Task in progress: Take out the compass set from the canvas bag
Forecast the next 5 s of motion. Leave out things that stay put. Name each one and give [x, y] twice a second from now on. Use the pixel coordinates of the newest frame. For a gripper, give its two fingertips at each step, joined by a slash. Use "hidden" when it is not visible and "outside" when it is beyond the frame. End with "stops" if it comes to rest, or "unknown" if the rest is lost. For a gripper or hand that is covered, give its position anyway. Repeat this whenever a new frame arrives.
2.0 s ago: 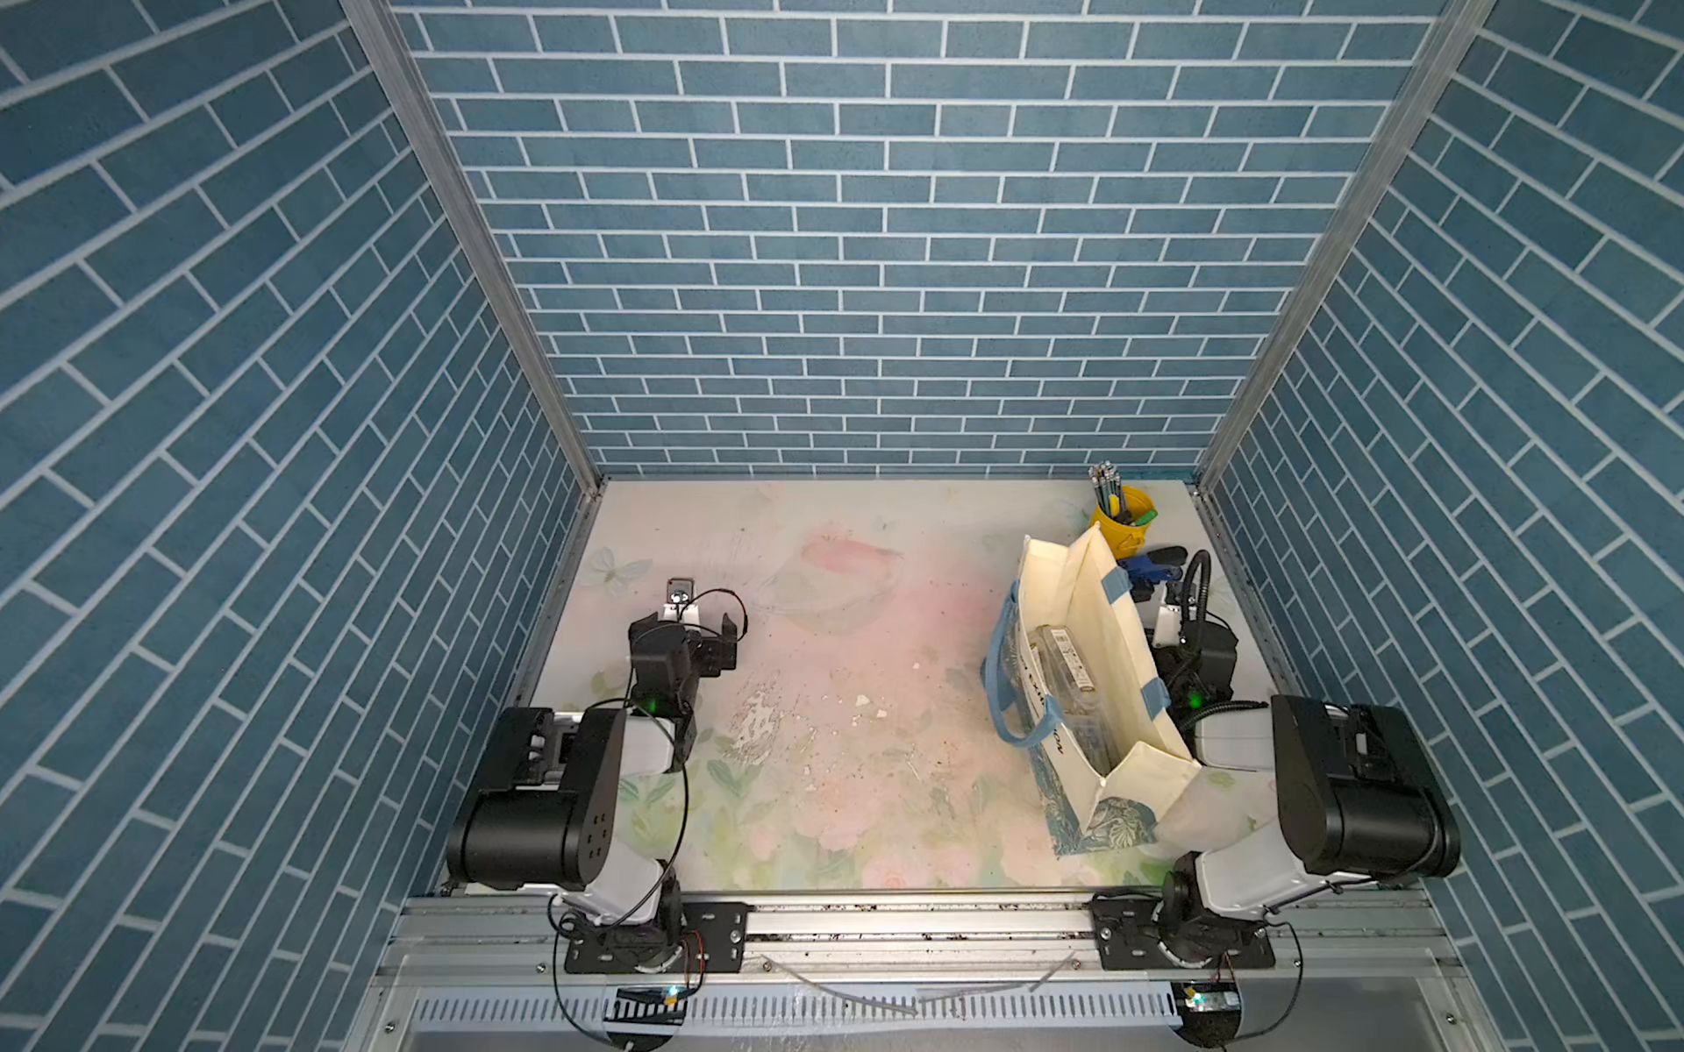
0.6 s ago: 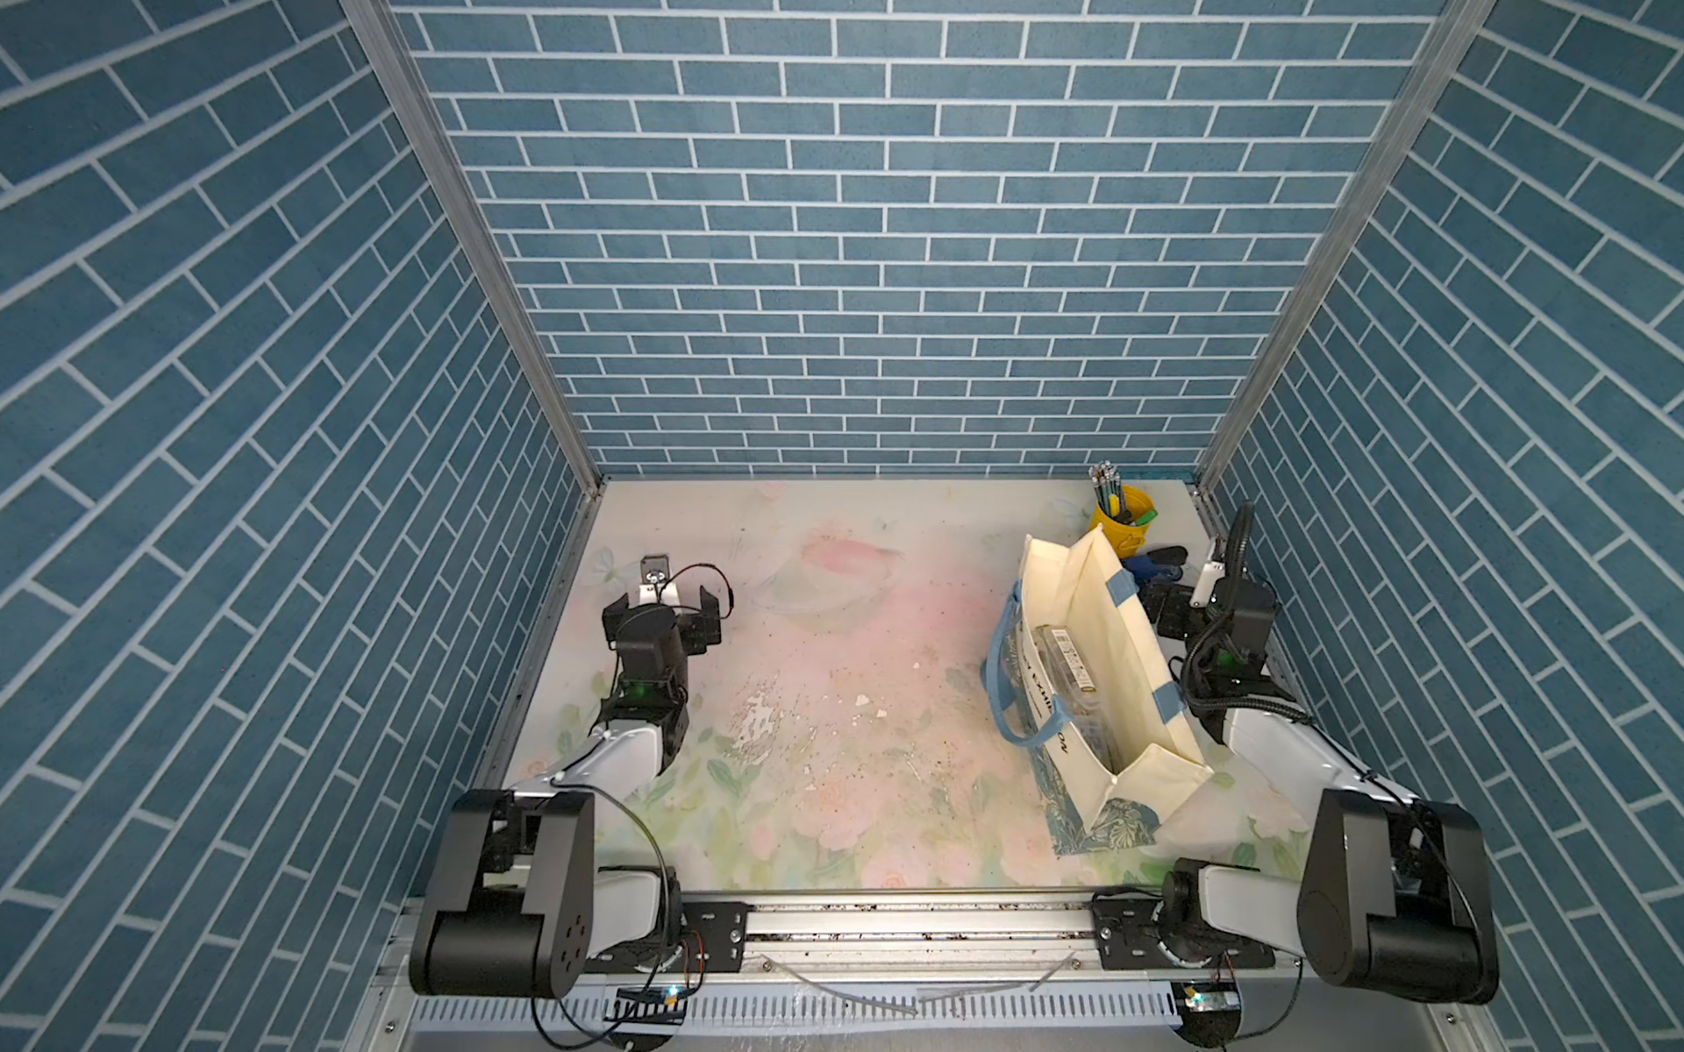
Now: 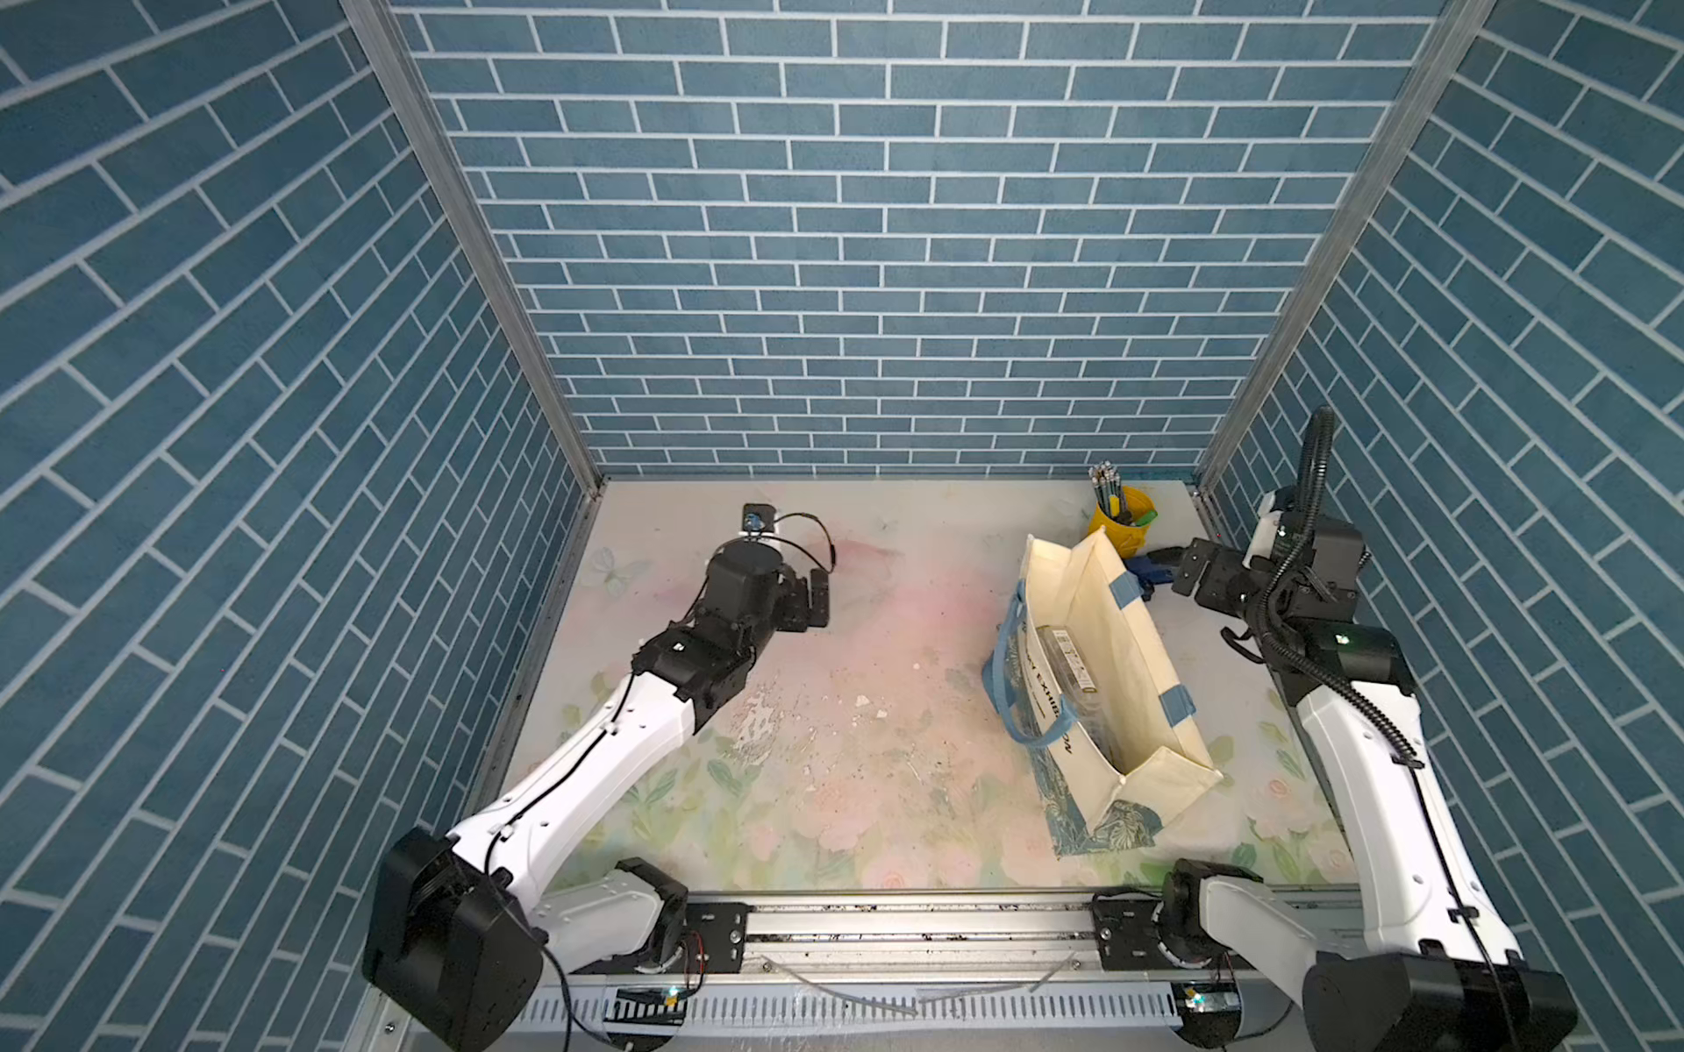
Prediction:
cream canvas bag with blue handles: [1095, 692] [1095, 692] [1095, 692] [1095, 692] [1084, 690] [1029, 681] [929, 639] [918, 636] [929, 634] [931, 637] [924, 647]
clear compass case with label: [1066, 660] [1066, 660] [1068, 660] [1074, 663] [1063, 661] [1010, 652] [916, 608] [910, 605] [921, 608] [918, 608] [910, 621]
translucent compass case: [1081, 721] [1081, 721] [1081, 721] [1084, 721] [1072, 718] [1013, 707] [910, 668] [902, 668] [908, 676] [904, 682] [895, 692]
left gripper: [789, 576]/[821, 576] [889, 584]/[897, 626] [1034, 602]/[1018, 650] [1062, 644]/[1044, 672] [1029, 652]/[1013, 662] [992, 639]/[976, 647] [889, 586]/[874, 594] stops
right gripper: [1187, 552]/[1179, 586] [1126, 608]/[1116, 639] [1124, 626]/[1118, 650] [1120, 632]/[1115, 655] [1106, 634]/[1102, 655] [1058, 623]/[1058, 644] [987, 600]/[989, 618] [976, 597]/[979, 615] [1003, 572]/[1009, 590] [976, 520]/[987, 534] [974, 515]/[984, 529]

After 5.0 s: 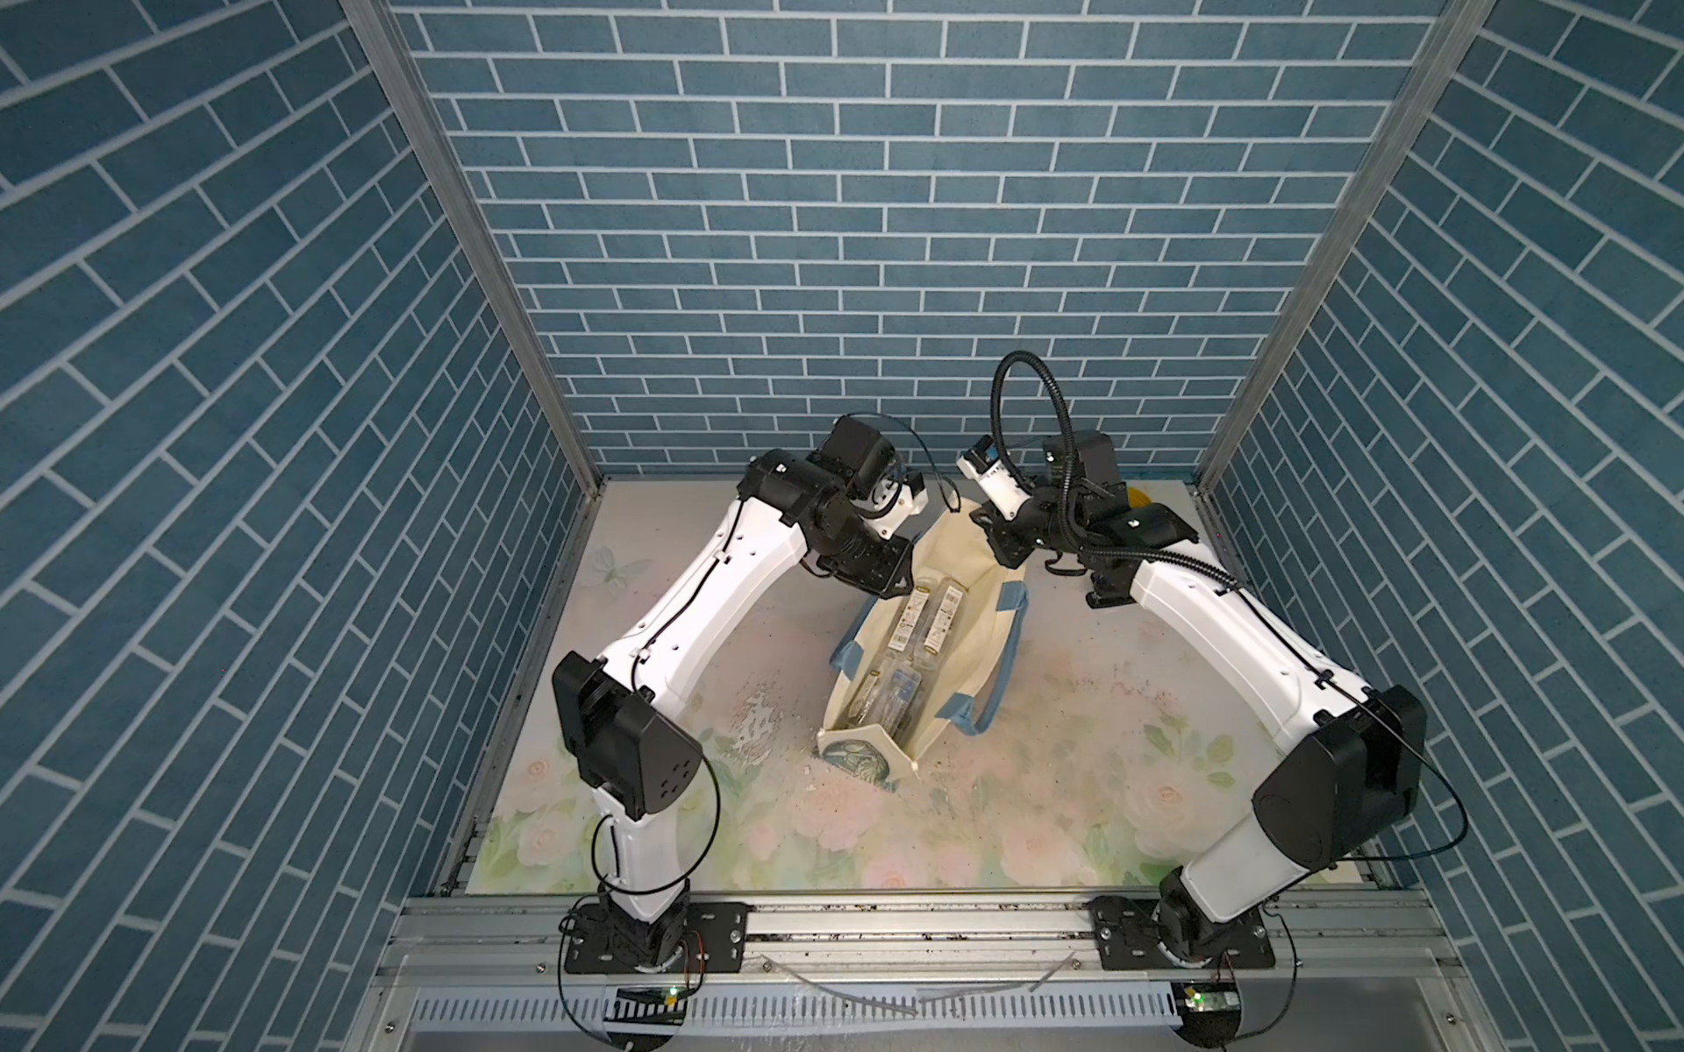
cream canvas bag with blue handles: [924, 647] [924, 650] [913, 647] [887, 636] [883, 641] [883, 648] stops
clear compass case with label: [910, 621] [910, 626] [897, 621] [880, 601] [878, 599] [880, 602] [881, 607] [884, 612] hidden hidden hidden
translucent compass case: [895, 692] [895, 692] [879, 681] [844, 659] stops
left gripper: [897, 586]/[881, 597] [871, 629]/[855, 636] [866, 623]/[850, 631] [855, 599]/[839, 607] [849, 601]/[833, 609] [847, 606]/[831, 614] [845, 610]/[829, 617] stops
right gripper: [974, 515]/[984, 529] [976, 518]/[987, 531] [974, 521]/[984, 534] [971, 532]/[982, 545] [978, 534]/[990, 552] [953, 567]/[971, 599] [898, 656]/[914, 683] [876, 659]/[892, 687] [859, 638]/[872, 665] [852, 629]/[863, 653] [847, 624]/[857, 646]

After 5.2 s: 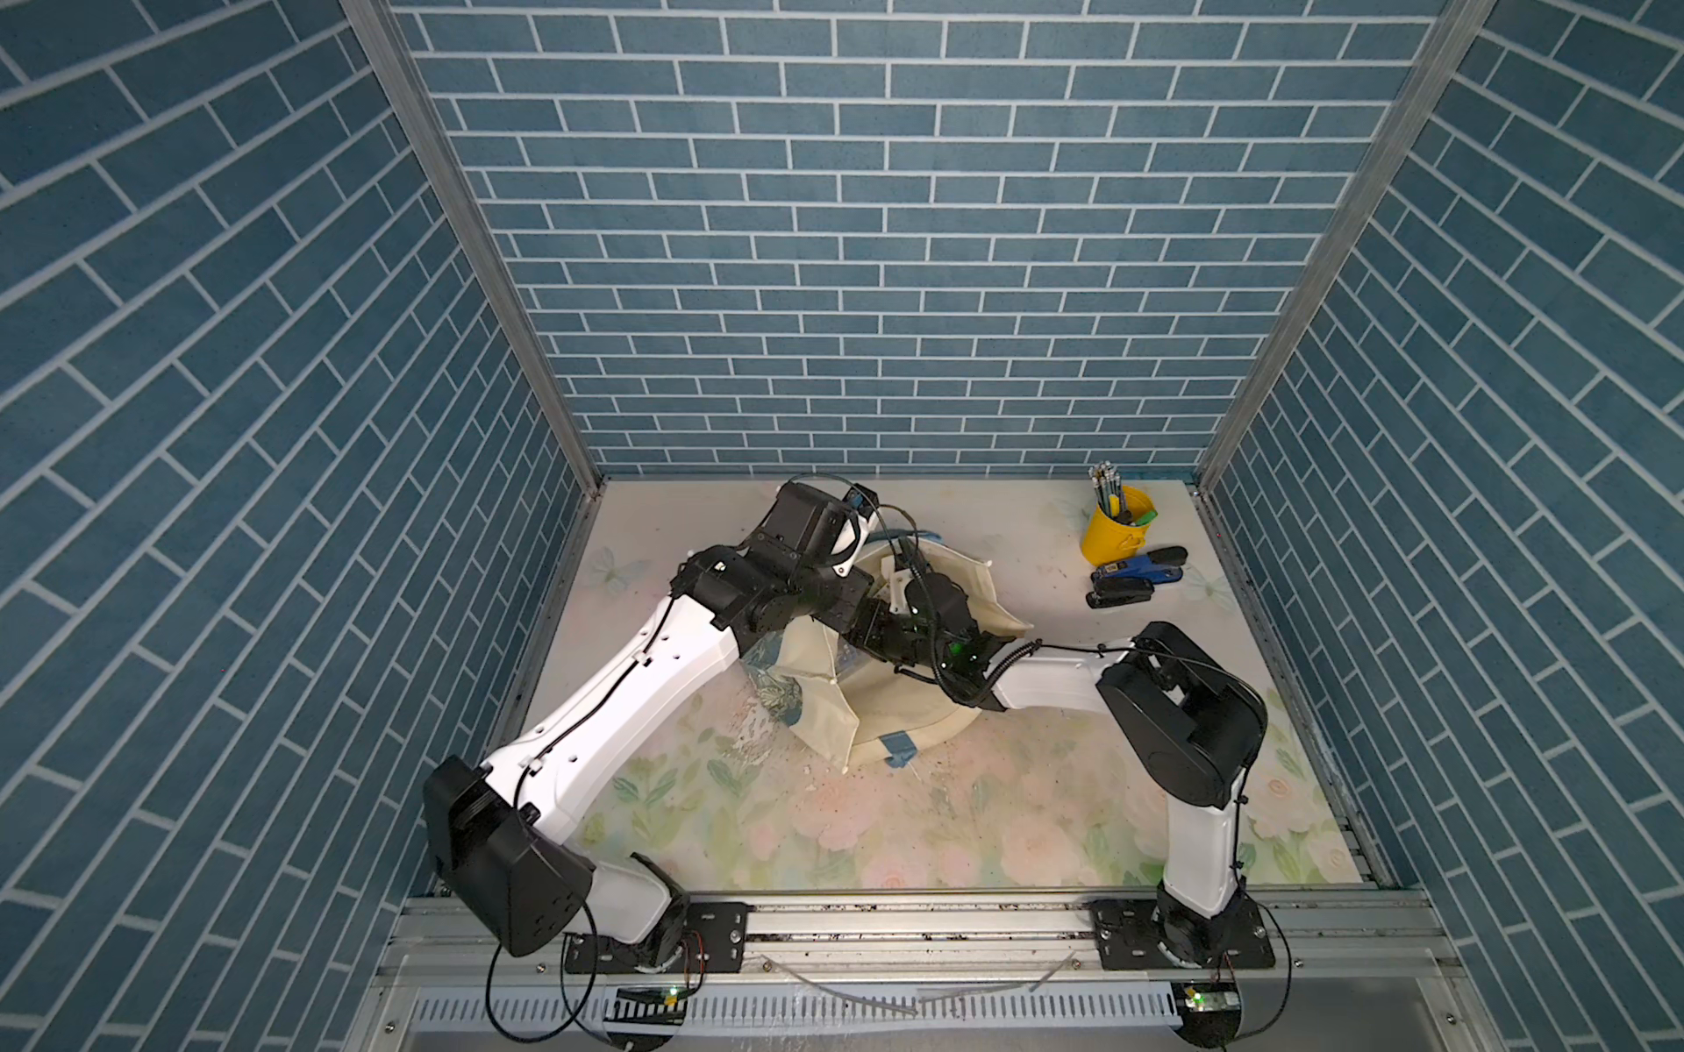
cream canvas bag with blue handles: [881, 655] [879, 652] [878, 648] [876, 644] [869, 650] [862, 656] [855, 660] stops
clear compass case with label: hidden hidden hidden [852, 639] [877, 641] [901, 643] [963, 636] [1026, 642] [1012, 672] stops
translucent compass case: [847, 660] [847, 657] [848, 661] [855, 665] [843, 670] [831, 676] [820, 679] stops
left gripper: [847, 621]/[832, 629] [844, 621]/[829, 629] [840, 621]/[824, 629] [834, 621]/[818, 629] [825, 618]/[809, 625] [816, 615]/[800, 620] [807, 613]/[792, 618] stops
right gripper: [845, 623]/[855, 644] [842, 621]/[852, 639] [844, 618]/[851, 633] [852, 605]/[858, 621] [882, 606]/[888, 621] [911, 607]/[919, 621] [974, 598]/[981, 611] [1031, 601]/[1038, 613] [1014, 626]/[1023, 637] stops

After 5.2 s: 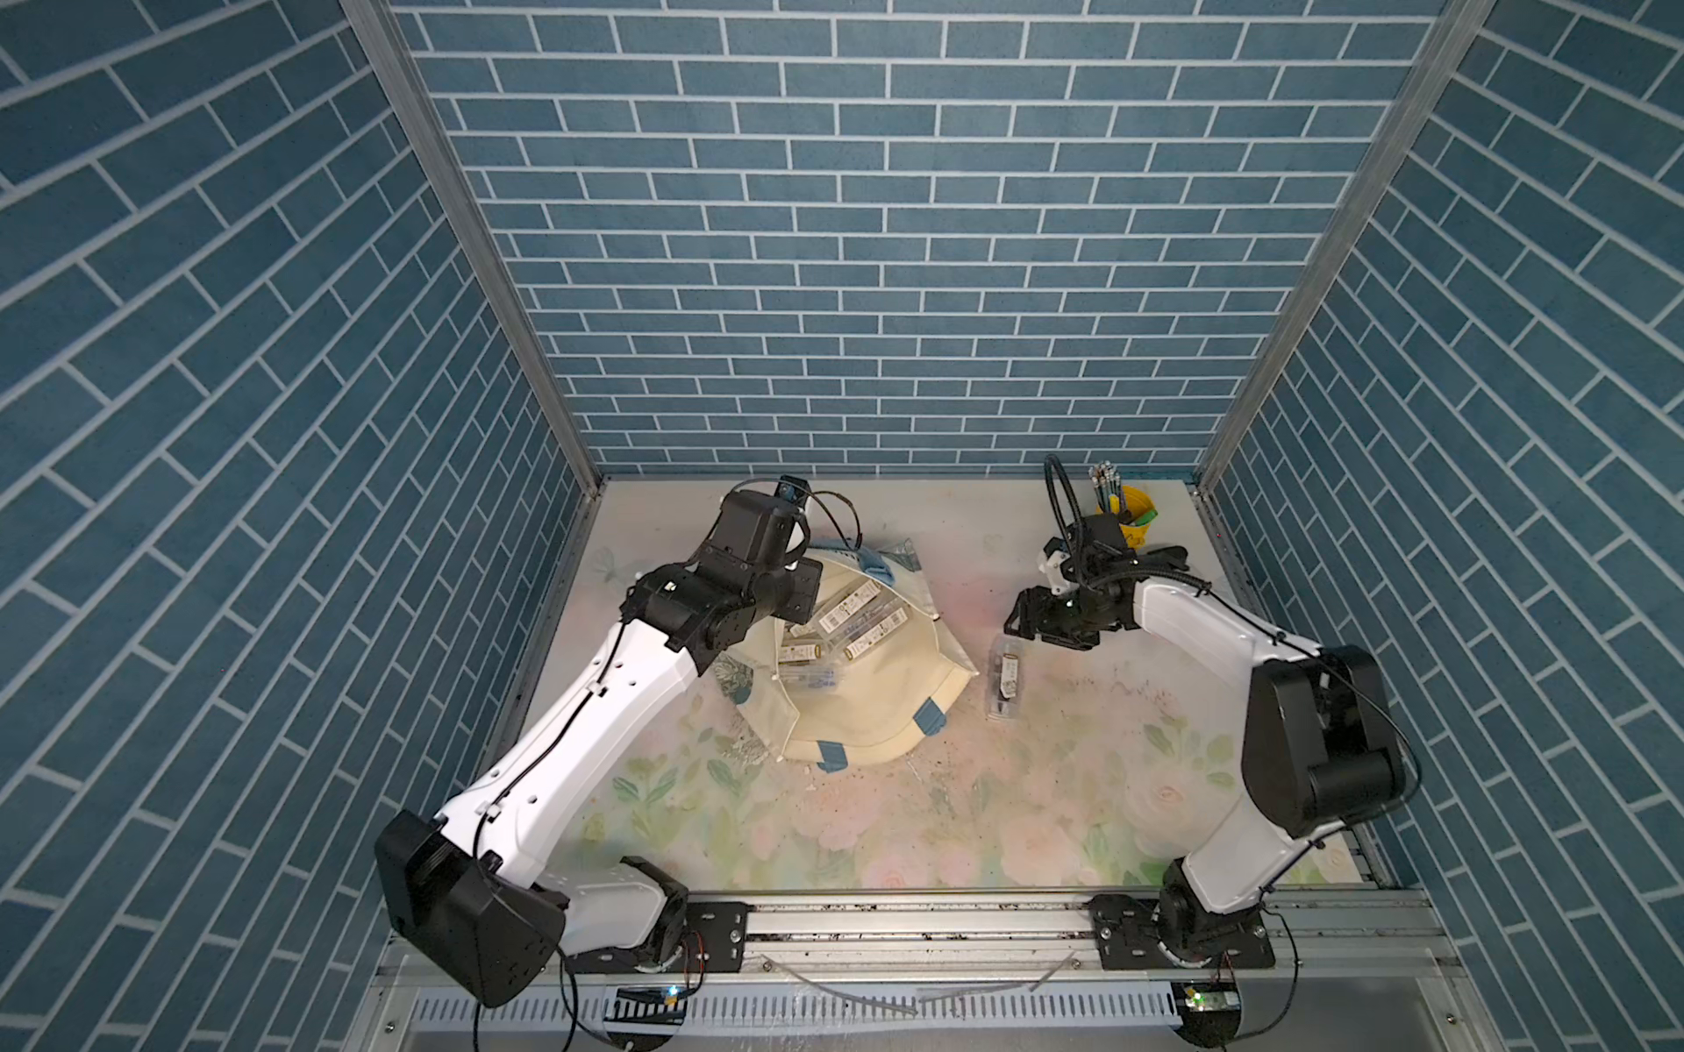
right gripper: [1005, 623]/[1021, 639] [995, 660]/[1021, 668] [987, 671]/[1018, 681] [989, 671]/[1018, 676] [983, 668]/[1012, 672] [950, 643]/[974, 655] [910, 613]/[929, 636] [909, 602]/[927, 625] [908, 591]/[925, 614] [907, 583]/[923, 606] [905, 579]/[921, 601]

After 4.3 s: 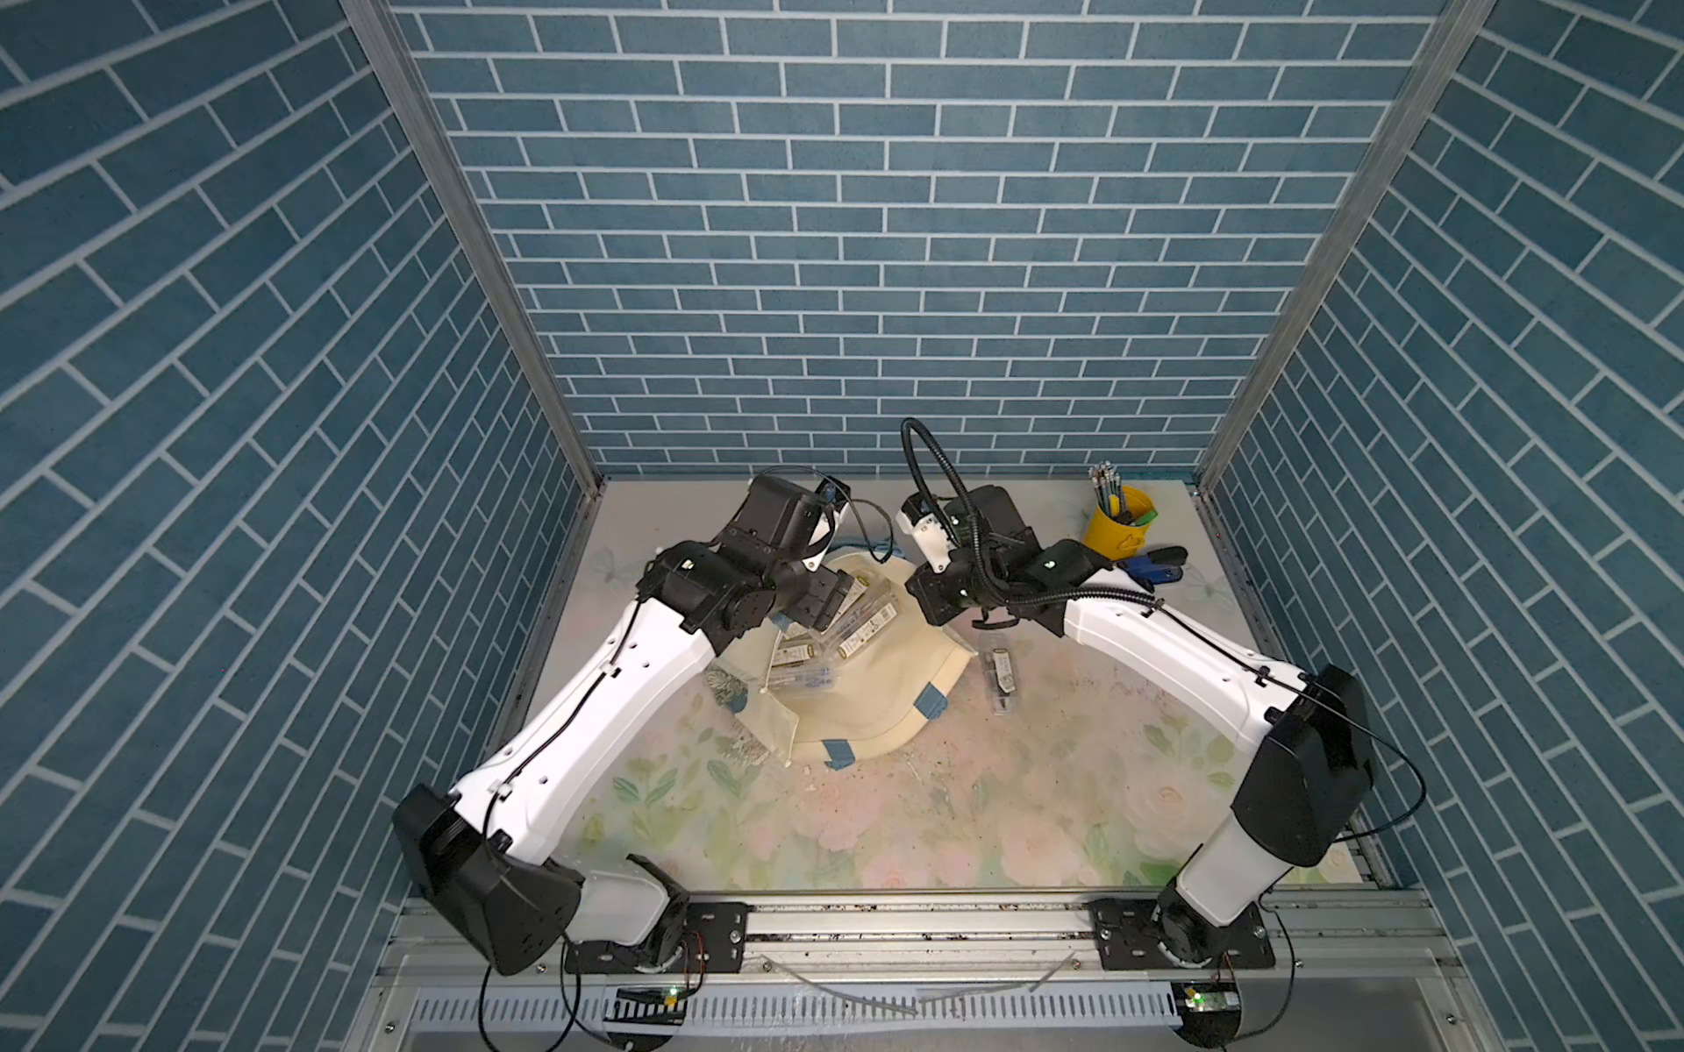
right gripper: [908, 584]/[924, 608] [906, 581]/[922, 603] [886, 622]/[905, 641] [837, 731]/[866, 744] [839, 718]/[863, 731] [828, 717]/[850, 718] [817, 716]/[837, 705] [813, 713]/[829, 699] [813, 708]/[825, 697] [831, 705]/[841, 693] [854, 701]/[862, 688]

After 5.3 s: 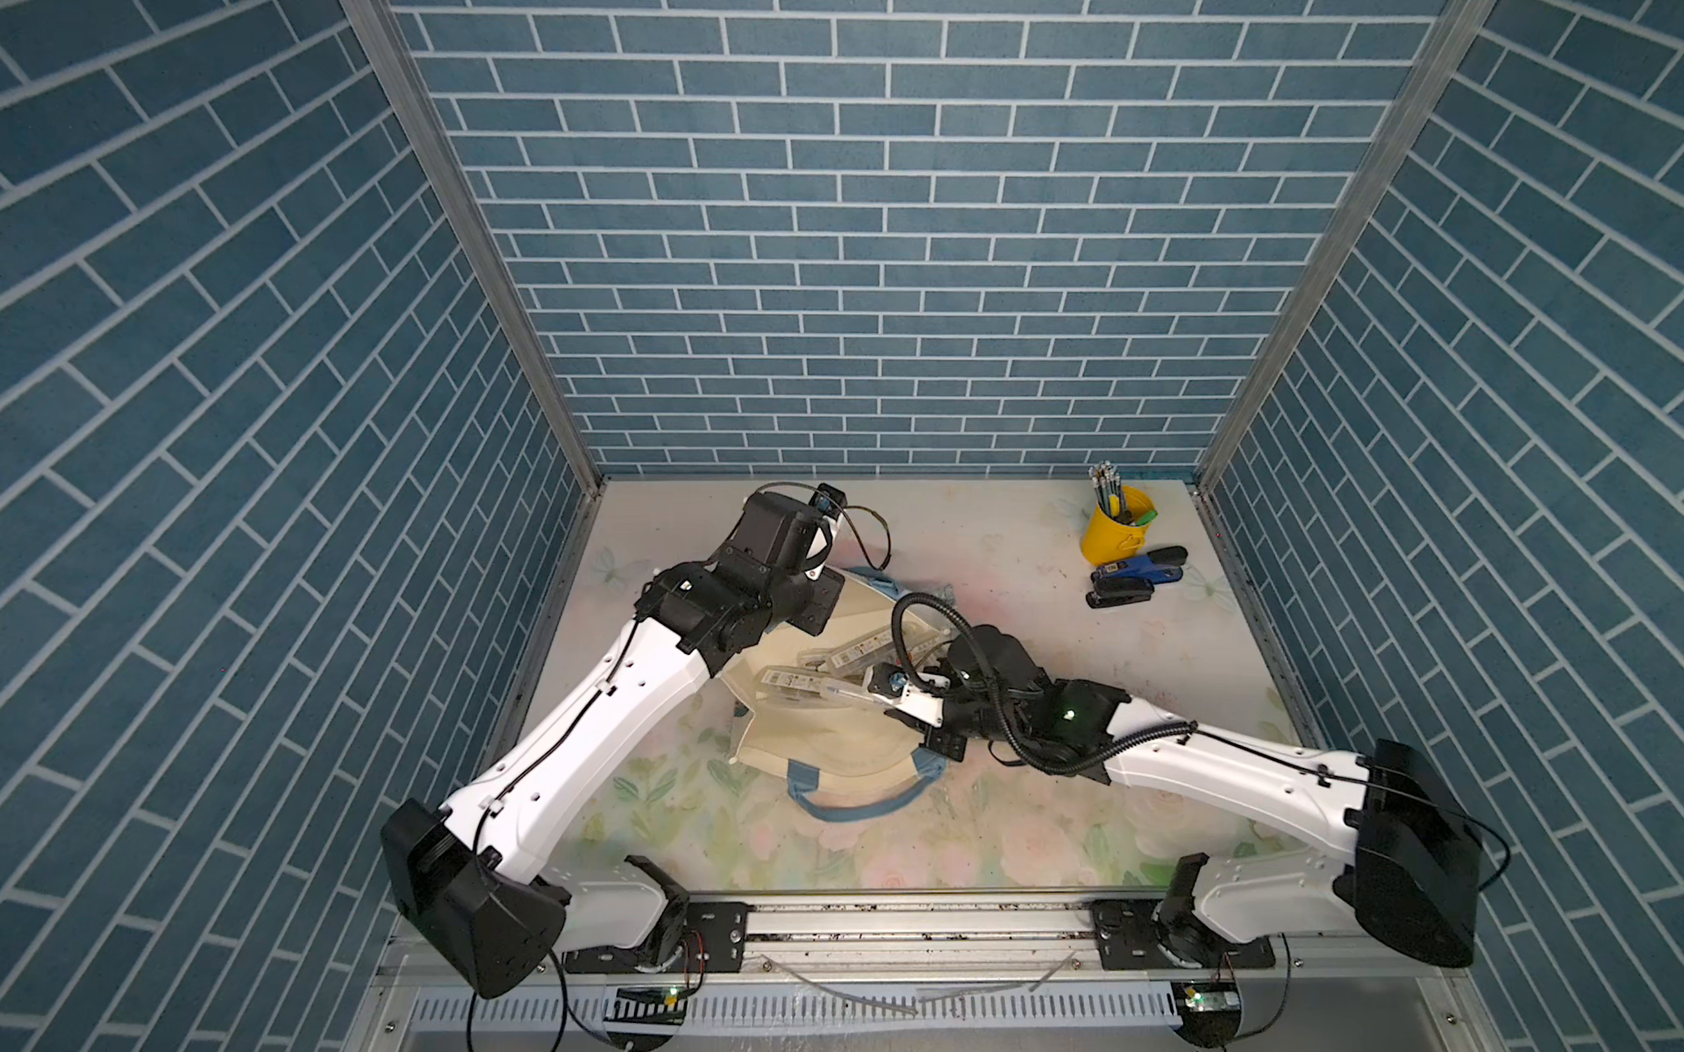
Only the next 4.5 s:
translucent compass case: [829, 684] [842, 673] [852, 657] [891, 629] [965, 615] [1016, 626] [1047, 645] [1079, 663] [1058, 667] [1040, 671]
left gripper: [816, 626]/[800, 631] [814, 626]/[798, 631] [810, 628]/[794, 633] [805, 629]/[789, 634] [803, 632]/[787, 637] [802, 639]/[786, 645] [801, 648]/[785, 654] stops
right gripper: [874, 702]/[881, 689] [877, 697]/[887, 683] [879, 685]/[889, 672] [912, 661]/[924, 650] [978, 650]/[993, 641] [1022, 659]/[1039, 653] [1047, 676]/[1066, 671] [1071, 692]/[1092, 689] [1055, 690]/[1072, 682] [1042, 689]/[1058, 674]

